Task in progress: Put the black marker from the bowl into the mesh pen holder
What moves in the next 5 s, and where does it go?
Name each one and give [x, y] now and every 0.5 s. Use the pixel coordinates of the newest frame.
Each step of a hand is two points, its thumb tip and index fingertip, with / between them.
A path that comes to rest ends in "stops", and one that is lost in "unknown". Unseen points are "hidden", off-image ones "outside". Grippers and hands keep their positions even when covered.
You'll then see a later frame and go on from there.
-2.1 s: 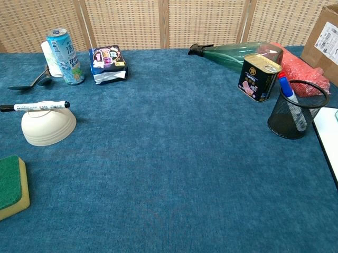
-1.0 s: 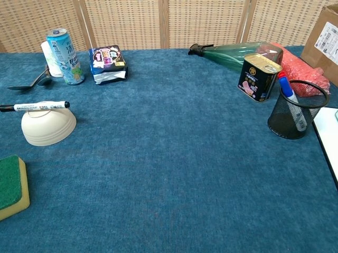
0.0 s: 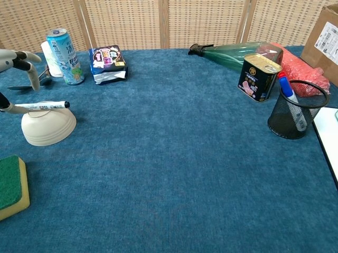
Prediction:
black-capped white marker: [35, 106] [35, 106] [35, 106] [35, 106] [35, 106] [39, 101] [45, 93] [37, 70] [27, 47] [22, 29] [22, 28]
left robot hand: [27, 110]/[36, 89] [37, 111]/[46, 91] [47, 112]/[54, 94] [56, 113]/[62, 97] [59, 110]/[63, 98] [60, 103]/[63, 94] [57, 90]/[61, 81] [40, 62]/[41, 52] [25, 36]/[25, 23] [17, 14]/[16, 2] [17, 13]/[15, 1]
right robot hand: outside outside outside outside outside outside outside outside outside [337, 105]/[326, 56] [298, 114]/[281, 62]

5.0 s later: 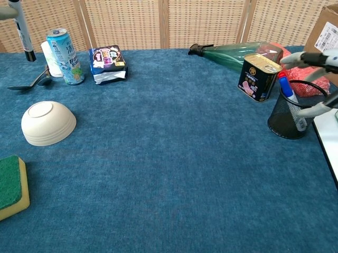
black-capped white marker: [22, 28] [25, 30] [27, 30] [26, 25] [24, 18] [17, 16] [17, 18] [17, 18] [21, 16] [41, 16] [85, 22]
black mesh pen holder: [297, 110] [298, 114] [290, 113] [239, 121] [161, 138] [164, 132] [181, 132] [195, 139] stops
left robot hand: [17, 13]/[15, 1] [20, 15]/[18, 2] [21, 15]/[18, 2] [19, 9]/[17, 1] [16, 1]/[14, 0] [9, 0]/[7, 0] [9, 0]/[7, 0] [9, 0]/[7, 0] [13, 0]/[11, 0] [32, 0]/[30, 0] [77, 0]/[74, 0]
right robot hand: [298, 114]/[281, 62] [287, 114]/[276, 67] [282, 115]/[272, 84] [228, 128]/[217, 89] [144, 149]/[132, 100] [146, 139]/[137, 93] [161, 137]/[142, 72] [168, 132]/[148, 66] [198, 102]/[180, 31] [337, 116]/[329, 57] outside

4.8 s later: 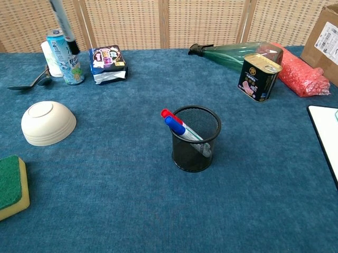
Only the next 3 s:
black-capped white marker: [62, 20] [120, 25] [166, 58] [195, 91] [195, 141] stops
left robot hand: [54, 0]/[51, 0] [112, 0]/[109, 0] [167, 40]/[166, 22] [197, 68]/[200, 48] [198, 89]/[213, 60] outside outside

